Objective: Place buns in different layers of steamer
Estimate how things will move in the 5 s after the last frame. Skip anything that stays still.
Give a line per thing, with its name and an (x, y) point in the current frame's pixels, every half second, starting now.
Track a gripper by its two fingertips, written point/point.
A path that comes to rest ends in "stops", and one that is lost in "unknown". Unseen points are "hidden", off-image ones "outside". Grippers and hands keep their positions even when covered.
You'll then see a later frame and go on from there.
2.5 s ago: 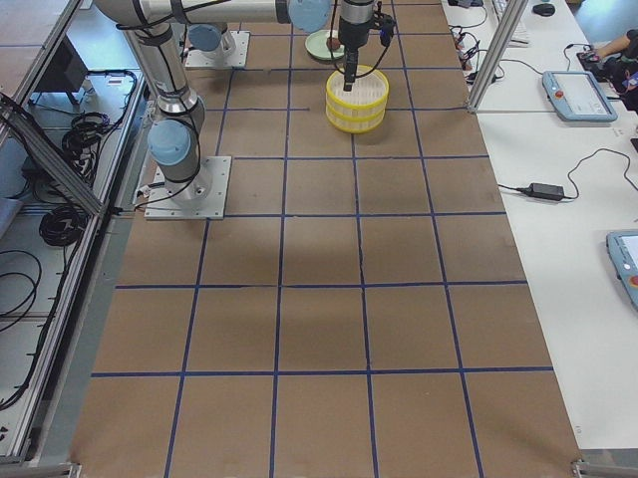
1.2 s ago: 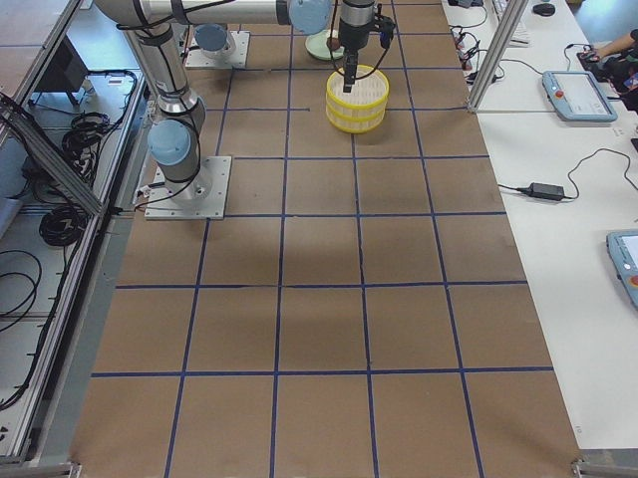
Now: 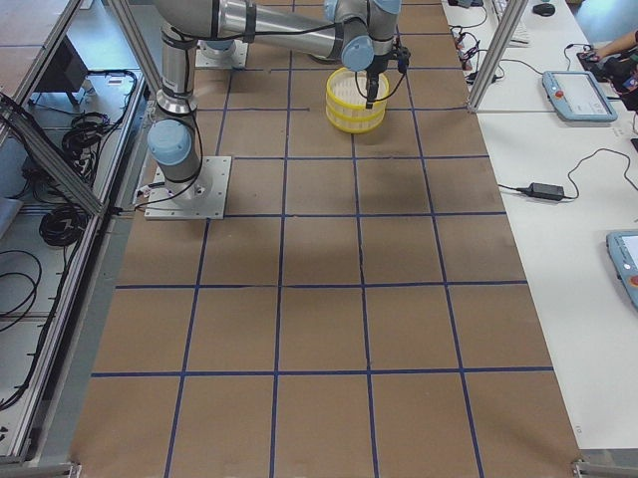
yellow steamer layer: (357, 93) (357, 93) (357, 93) (358, 93) (360, 95) (364, 102) (367, 111) (369, 123) stops
right gripper: (369, 109)/(370, 102) (366, 113)/(367, 106) (363, 117)/(364, 110) (360, 114)/(361, 109) (361, 114)/(362, 110) (367, 120)/(368, 117) (372, 130)/(373, 126) (376, 142)/(377, 138) stops
left gripper: outside outside (335, 28)/(335, 22) (336, 34)/(336, 28) (337, 37)/(337, 32) (338, 38)/(338, 33) (342, 32)/(341, 27) (349, 19)/(348, 13) (353, 25)/(352, 19) (356, 43)/(355, 37) (358, 60)/(358, 54)

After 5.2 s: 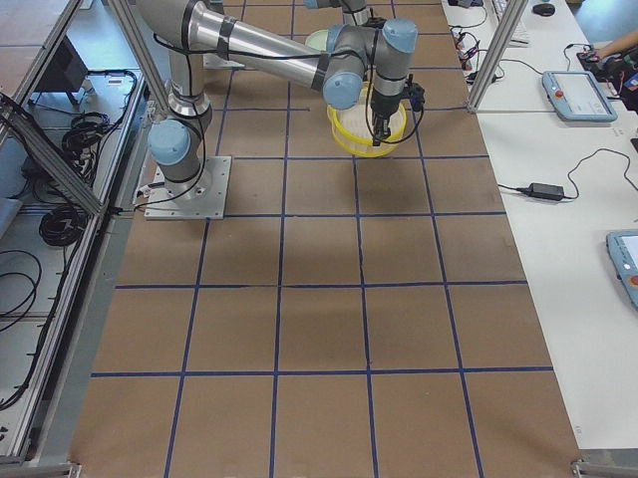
yellow steamer layer: (370, 126) (370, 113) (371, 100) (368, 87) (366, 87) (364, 88) (362, 89) stops
right gripper: (376, 145)/(377, 141) (374, 133)/(375, 129) (372, 120)/(373, 116) (365, 105)/(366, 101) (362, 105)/(363, 101) (360, 106)/(361, 102) (358, 107)/(359, 103) (356, 109)/(357, 104) (355, 111)/(356, 105) (357, 113)/(358, 107) (361, 116)/(362, 109)
left gripper: (359, 68)/(359, 62) (357, 55)/(357, 49) (354, 43)/(354, 37) (336, 29)/(336, 23) (335, 35)/(335, 29) (334, 40)/(334, 34) (334, 45)/(334, 39) (334, 44)/(334, 38) (335, 44)/(335, 38) (339, 41)/(339, 35) (345, 37)/(345, 31)

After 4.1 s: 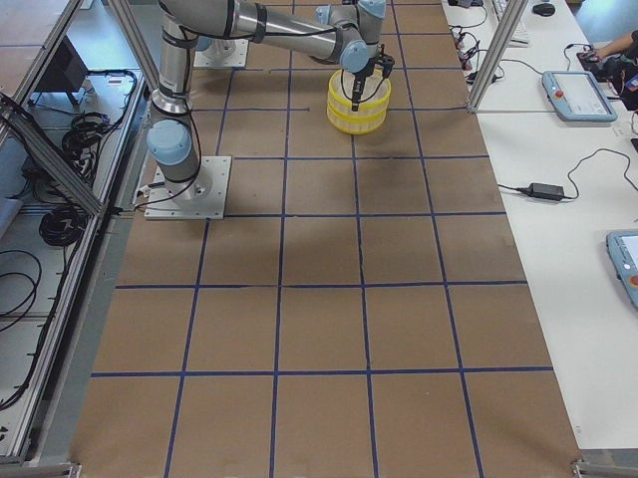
left gripper: (335, 44)/(335, 38) (341, 40)/(341, 34) (346, 37)/(346, 31) (352, 47)/(352, 41) (355, 68)/(355, 62) (356, 76)/(356, 70) (355, 66)/(355, 59) (355, 55)/(355, 48) (355, 50)/(355, 43) stops

